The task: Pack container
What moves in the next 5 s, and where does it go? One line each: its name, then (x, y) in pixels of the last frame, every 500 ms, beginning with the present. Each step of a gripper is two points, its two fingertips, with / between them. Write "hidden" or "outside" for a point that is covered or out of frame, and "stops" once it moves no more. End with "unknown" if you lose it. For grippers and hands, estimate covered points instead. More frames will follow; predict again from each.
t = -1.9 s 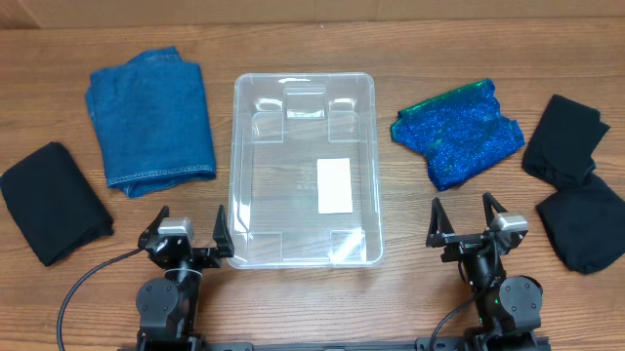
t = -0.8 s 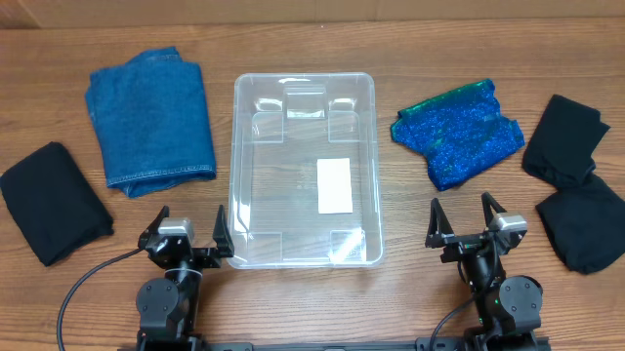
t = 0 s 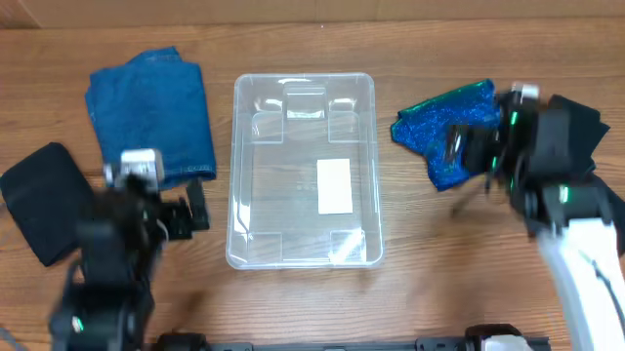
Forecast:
blue sequin garment: (458, 133) (458, 133) (457, 107) (456, 82) (325, 108) (321, 146) (319, 161) stops
small folded black garment: (564, 141) (564, 141) (564, 141) (564, 141) (564, 141) (564, 141) (564, 141) (564, 141) (504, 122) (403, 88) (308, 129)
left gripper: (125, 181)/(194, 180) (125, 150)/(203, 149) (125, 151)/(203, 150) (125, 151)/(203, 150) (65, 185)/(128, 147) (67, 184)/(131, 146) (68, 183)/(133, 145) (69, 184)/(133, 147) stops
right gripper: (449, 158)/(455, 127) (478, 152)/(475, 144) (475, 126)/(472, 117) (471, 101)/(469, 89) (344, 121)/(342, 108) (338, 124)/(333, 96) (496, 125)/(487, 98) (586, 134)/(578, 119) (517, 122)/(512, 112) (421, 92)/(419, 80) (317, 122)/(317, 110)

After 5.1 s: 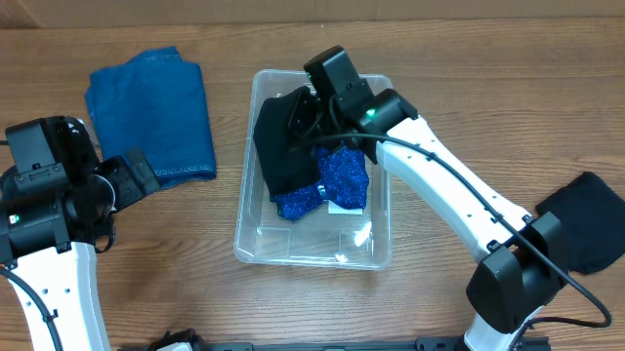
blue sequin garment: (319, 161) (319, 161) (319, 161) (319, 161) (319, 161) (319, 161) (321, 161) (325, 160) (328, 156) (330, 150) (327, 150)
small folded black garment: (289, 140) (294, 154) (294, 154) (294, 154) (294, 154) (294, 154) (296, 154) (302, 152) (304, 147) (307, 139) (303, 139)
square folded black garment: (584, 222) (584, 222) (584, 222) (581, 214) (503, 166) (359, 154) (314, 225) (328, 222) (327, 217) (325, 212) (331, 212)
right gripper: (296, 131)/(296, 119) (301, 146)/(306, 124) (518, 212)/(518, 180) (595, 235)/(595, 212) (521, 191)/(522, 179) (369, 164)/(367, 151) (315, 198)/(312, 178) (396, 152)/(387, 116) (343, 184)/(334, 159) (347, 170)/(338, 142) (411, 126)/(410, 100)

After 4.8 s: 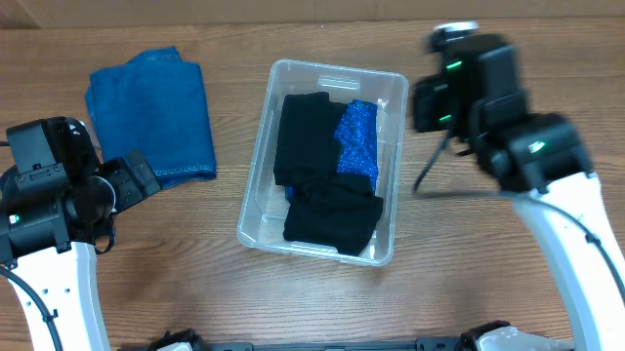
large folded black garment: (55, 203) (55, 203) (55, 203) (55, 203) (59, 196) (203, 167) (307, 185) (312, 204) (313, 203) (319, 198) (318, 196)
left gripper: (70, 186)/(137, 151) (70, 186)/(137, 151) (57, 195)/(95, 179) (44, 204)/(54, 206) (40, 202)/(38, 212) (185, 163)/(182, 172) (306, 178)/(283, 191) (325, 198)/(294, 210) (322, 157)/(281, 198) (325, 173)/(295, 186) (322, 164)/(300, 185)
right gripper: (420, 127)/(418, 90) (398, 125)/(398, 115) (414, 134)/(417, 124) (430, 143)/(435, 133) (436, 149)/(442, 138) (436, 151)/(442, 140) stops

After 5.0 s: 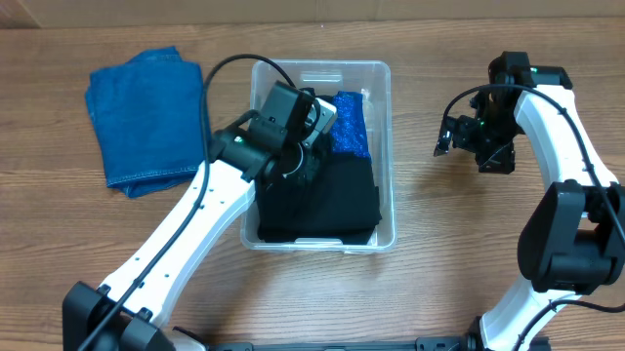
folded blue jeans: (151, 122) (151, 122) (151, 122) (151, 122) (151, 122) (152, 119) (156, 105) (305, 123) (343, 135) (335, 141) (326, 147)
left gripper: (322, 164)/(300, 185) (314, 190)/(289, 182) (338, 183)/(314, 175) (260, 161)/(244, 159) (183, 138)/(174, 143) (124, 114)/(120, 124) (141, 87)/(136, 96) (307, 110)/(301, 123) (355, 119)/(348, 134) (335, 118)/(330, 132) (306, 116)/(304, 128)

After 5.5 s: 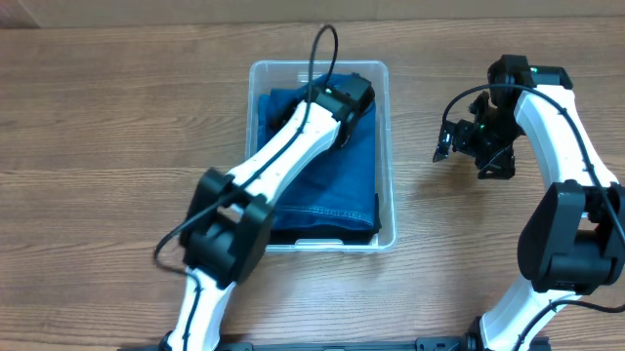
left gripper: (277, 115)/(279, 125) (111, 72)/(165, 59) (78, 154)/(146, 132) (106, 239)/(175, 222) (113, 255)/(182, 240) (113, 255)/(182, 240) (115, 254)/(183, 239) (133, 234)/(198, 227) (161, 204)/(219, 207) stops
right gripper: (436, 161)/(441, 149) (418, 105)/(420, 80) (447, 149)/(447, 111) (463, 253)/(463, 207) (472, 250)/(520, 243) (459, 221)/(515, 223) (444, 198)/(496, 199) stops

